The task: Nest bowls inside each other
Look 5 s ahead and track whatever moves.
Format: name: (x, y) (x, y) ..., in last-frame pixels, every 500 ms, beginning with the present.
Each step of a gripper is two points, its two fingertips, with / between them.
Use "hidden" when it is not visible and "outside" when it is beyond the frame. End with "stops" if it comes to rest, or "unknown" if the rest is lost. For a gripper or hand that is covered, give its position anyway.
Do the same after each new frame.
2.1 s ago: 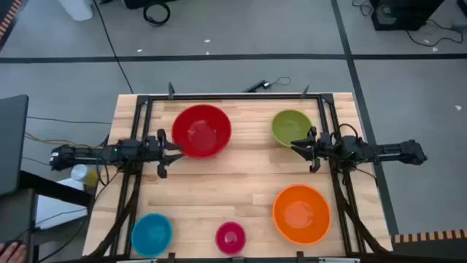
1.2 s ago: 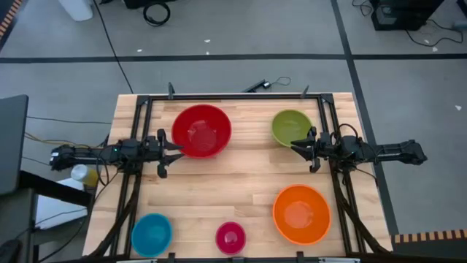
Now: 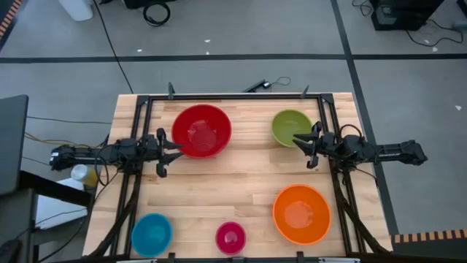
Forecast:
red bowl: (201, 131) (201, 131) (201, 131) (201, 131) (201, 131) (199, 133) (198, 134) (203, 139) (219, 147) (235, 154) (244, 153)
robot's left gripper: (184, 146)/(184, 153) (180, 140)/(180, 147) (176, 120)/(180, 125) (185, 114)/(190, 119) (193, 110)/(199, 116) (193, 112)/(200, 119) (193, 115)/(199, 122) (193, 115)/(199, 122) (193, 114)/(200, 121) (194, 110)/(200, 118) (190, 119)/(195, 127)
robot's right gripper: (293, 140)/(293, 135) (297, 130)/(298, 125) (308, 104)/(311, 102) (268, 98)/(273, 95) (237, 105)/(242, 101) (223, 115)/(227, 111) (220, 114)/(223, 110) (218, 124)/(221, 119) (218, 127)/(219, 127) (249, 130)/(250, 128) (273, 124)/(278, 117)

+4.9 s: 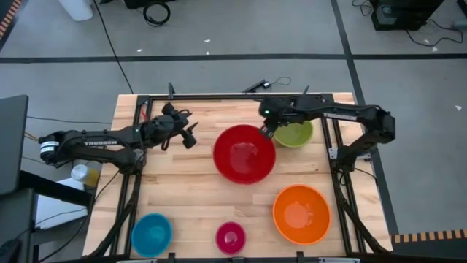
orange bowl: (301, 214) (301, 214) (301, 214) (301, 214) (301, 214) (290, 206) (263, 184) (241, 151) (246, 152) stops
robot's left gripper: (192, 114)/(198, 123) (187, 145)/(190, 154) (197, 154)/(197, 165) (203, 152)/(204, 162) (203, 146)/(206, 156) (203, 145)/(206, 155) (204, 140)/(207, 150) stops
robot's right gripper: (267, 123)/(271, 117) (287, 140)/(293, 134) (302, 177)/(306, 170) (302, 190)/(304, 182) (299, 192)/(300, 184) (292, 189)/(292, 189) (262, 150)/(262, 149) (251, 137)/(251, 136) (259, 133)/(263, 128) (298, 112)/(306, 107) (300, 125)/(307, 121)

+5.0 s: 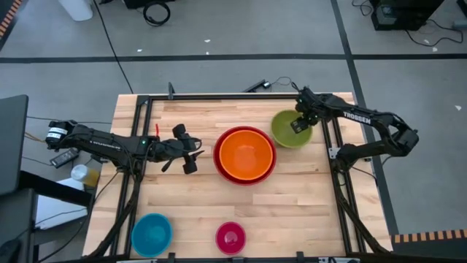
green bowl: (291, 129) (285, 116) (269, 134) (252, 151) (245, 159) stops
blue bowl: (152, 235) (152, 235) (152, 235) (152, 235) (152, 235) (152, 235) (153, 234) (180, 203) (224, 155) (242, 158) (244, 159)
robot's left gripper: (201, 140)/(204, 150) (201, 141)/(204, 150) (200, 141)/(203, 151) (194, 149)/(196, 159) (172, 192)/(171, 202) (157, 208)/(154, 218) (161, 208)/(159, 215) (186, 186)/(186, 187) (226, 131)/(226, 132) (241, 141)/(242, 144) (229, 167)/(226, 176)
robot's right gripper: (300, 125)/(307, 121) (300, 110)/(300, 110) (266, 132)/(266, 131) (253, 144)/(255, 140) (256, 132)/(261, 125) (258, 140)/(262, 134) (257, 142)/(261, 136) (255, 144)/(258, 138) (260, 131)/(265, 126) (263, 129)/(268, 125) (264, 131)/(269, 127)

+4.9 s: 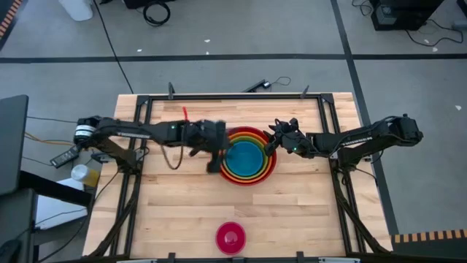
green bowl: (245, 159) (245, 159) (245, 159) (245, 159) (245, 156) (244, 149) stops
blue bowl: (244, 159) (244, 159) (244, 159) (244, 159) (245, 156) (245, 149) stops
small pink bowl: (231, 238) (231, 238) (230, 239) (225, 238) (218, 217) (215, 182) (207, 167) (199, 168) (202, 161) (217, 146) (238, 143)
robot's left gripper: (235, 148)/(234, 157) (227, 207)/(223, 215) (231, 213)/(228, 220) (230, 224)/(227, 228) (218, 217)/(218, 217) (219, 163)/(219, 163) (212, 149)/(212, 149) (196, 152)/(198, 158) (193, 156)/(194, 158) (214, 129)/(214, 129) (239, 131)/(239, 134)
robot's right gripper: (263, 131)/(269, 126) (262, 134)/(267, 129) (261, 136)/(266, 130) (260, 138)/(265, 133) (260, 142)/(264, 137) (260, 141)/(265, 136) (261, 138)/(265, 133) (259, 140)/(263, 134) (258, 138)/(262, 133) (260, 133)/(265, 128) (273, 122)/(279, 118)

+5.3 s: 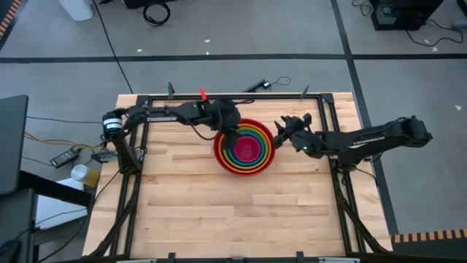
red bowl: (244, 147) (244, 147) (233, 155) stops
orange bowl: (244, 149) (244, 149) (236, 156) stops
green bowl: (245, 149) (245, 149) (236, 156) stops
blue bowl: (246, 149) (246, 149) (237, 156) stops
small pink bowl: (247, 149) (247, 149) (239, 156) stops
robot's left gripper: (239, 128)/(240, 135) (218, 123)/(220, 130) (203, 131)/(205, 139) (189, 134)/(190, 143) (176, 127)/(179, 136) (176, 132)/(178, 140) (181, 141)/(182, 144) (183, 150)/(183, 151) stops
robot's right gripper: (274, 122)/(280, 117) (274, 126)/(279, 122) (267, 147)/(271, 141) (282, 154)/(282, 153) (292, 148)/(292, 148) stops

